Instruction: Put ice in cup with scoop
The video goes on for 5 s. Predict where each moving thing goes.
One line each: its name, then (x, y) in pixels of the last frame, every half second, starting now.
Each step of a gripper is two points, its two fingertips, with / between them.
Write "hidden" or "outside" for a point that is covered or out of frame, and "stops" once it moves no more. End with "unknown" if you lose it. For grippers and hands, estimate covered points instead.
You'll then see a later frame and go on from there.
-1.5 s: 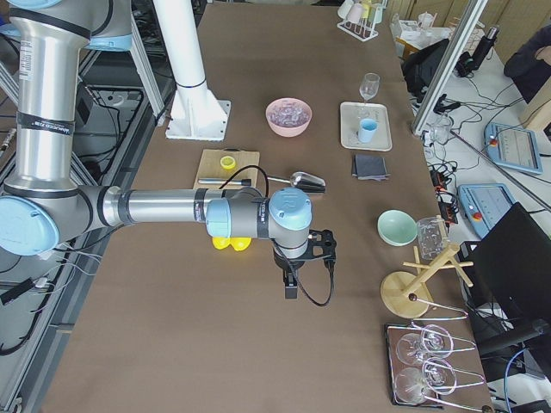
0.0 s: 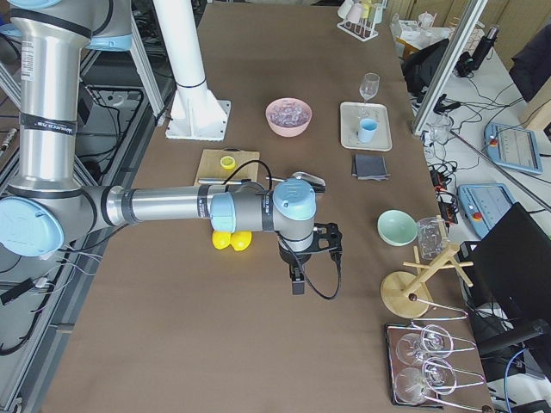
robot's left gripper: outside outside outside outside outside outside (311, 5)/(302, 10) (314, 21)/(301, 25) (315, 37)/(299, 38) (310, 55)/(293, 56) (307, 74)/(289, 74)
robot's right gripper: (295, 260)/(297, 290) (296, 255)/(298, 285) (297, 243)/(300, 272) (298, 212)/(302, 237) (296, 177)/(297, 199) (289, 163)/(289, 182) (279, 169)/(279, 186) (275, 172)/(274, 188) (275, 172)/(274, 188) (274, 176)/(274, 187) (273, 179)/(273, 183)

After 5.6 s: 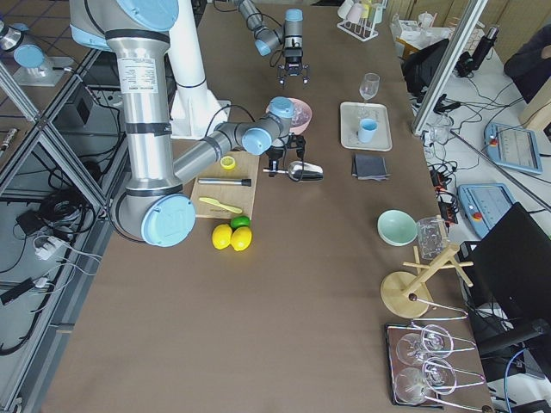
metal scoop: (300, 171) (303, 161) (305, 151) (306, 141) (296, 125) (288, 112) (286, 106) (284, 103) (284, 108) (283, 112) (284, 114)
robot's left gripper: (303, 91)/(285, 90) (301, 95)/(283, 94) (302, 95)/(284, 94) (302, 95)/(284, 94) (302, 95)/(284, 95) (296, 93)/(278, 93) (292, 94)/(274, 93) stops
robot's right gripper: (271, 172)/(271, 176) (282, 164)/(283, 168) (287, 160)/(291, 164) (280, 147)/(284, 150) (269, 131)/(273, 134) (268, 108)/(272, 109) (268, 97)/(273, 99) (269, 96)/(275, 97) (269, 100)/(274, 102) (272, 105)/(277, 106) (272, 108)/(277, 110)

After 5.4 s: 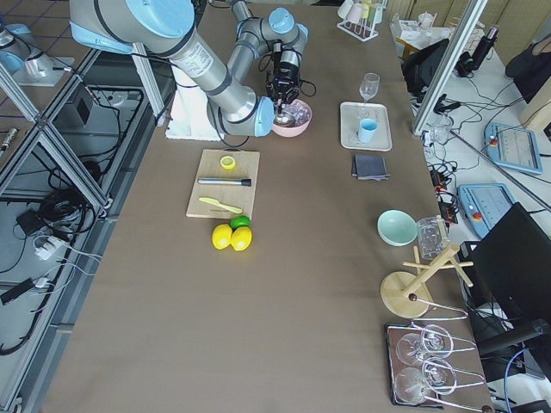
robot's left gripper: (291, 95)/(274, 95) (294, 96)/(277, 96) (297, 97)/(279, 98) (301, 98)/(284, 102) (302, 98)/(284, 102) (302, 98)/(284, 102) (301, 99)/(283, 103) (301, 99)/(283, 103) (301, 97)/(283, 102) (301, 95)/(283, 99) (300, 92)/(282, 97)
robot's right gripper: (273, 113)/(278, 114) (276, 120)/(281, 121) (275, 130)/(280, 131) (275, 136)/(280, 137) (275, 139)/(280, 140) (273, 137)/(278, 137) stops

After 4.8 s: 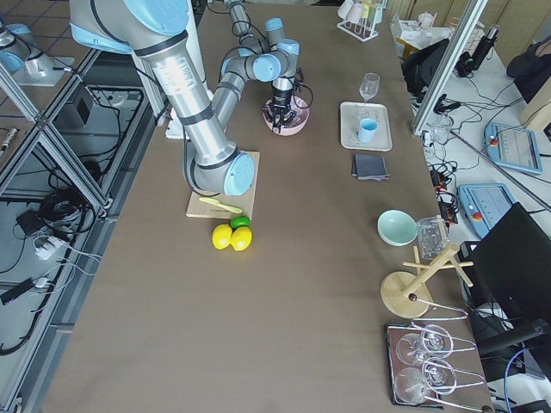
metal scoop: (287, 118) (286, 118) (286, 118) (286, 117) hidden hidden hidden hidden hidden hidden (331, 105)
robot's left gripper: (301, 95)/(283, 99) (299, 90)/(281, 95) (299, 89)/(280, 94) (299, 89)/(281, 94) (301, 88)/(283, 92) (306, 79)/(288, 85) (314, 71)/(297, 77) (320, 54)/(304, 60) (321, 32)/(307, 38) (317, 19)/(307, 23) (313, 12)/(307, 17)
robot's right gripper: (273, 132)/(278, 133) (277, 134)/(282, 136) (278, 135)/(283, 136) (279, 133)/(284, 134) (280, 131)/(285, 132) (279, 128)/(284, 129) (281, 125)/(286, 127) (284, 123)/(289, 124) (287, 120)/(292, 121) (293, 118)/(298, 120) (305, 122)/(309, 125)

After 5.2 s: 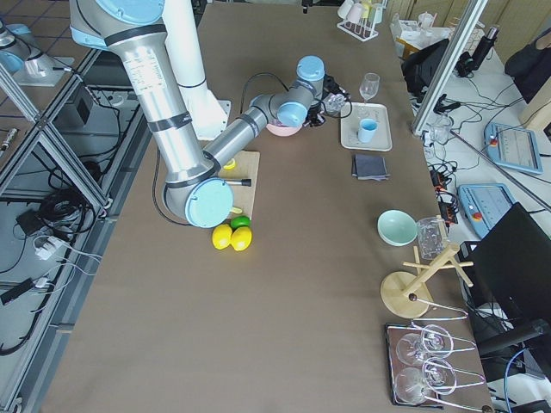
metal scoop: (331, 105) (337, 108) (344, 111) (350, 114) (349, 112) (349, 112) (350, 113) (345, 119) (336, 128) (327, 137) (322, 150)
robot's left gripper: (312, 8)/(307, 14) outside/(305, 5) outside outside outside stops
robot's right gripper: (308, 122)/(312, 125) (319, 120)/(321, 124) (323, 119)/(325, 123) (324, 113)/(327, 116) (324, 107)/(327, 110) (328, 109)/(331, 112) (328, 108)/(331, 111) (328, 109)/(331, 112) (317, 120)/(320, 123) (297, 136)/(299, 140) (288, 147)/(289, 151)

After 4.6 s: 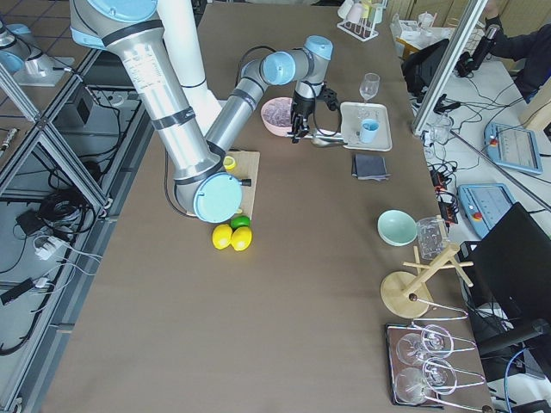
metal scoop: (325, 139) (321, 154) (316, 166) (310, 176) (307, 183) (305, 185) (304, 185) (304, 185) (304, 185) hidden hidden
robot's right gripper: (293, 139)/(295, 143) (288, 150)/(289, 154) (286, 166)/(286, 171) (281, 171)/(280, 176) (276, 180)/(276, 185) (276, 182)/(275, 187) (275, 180)/(274, 190) (275, 174)/(274, 193) (276, 170)/(276, 189) (278, 164)/(281, 182) (285, 185)/(288, 204)

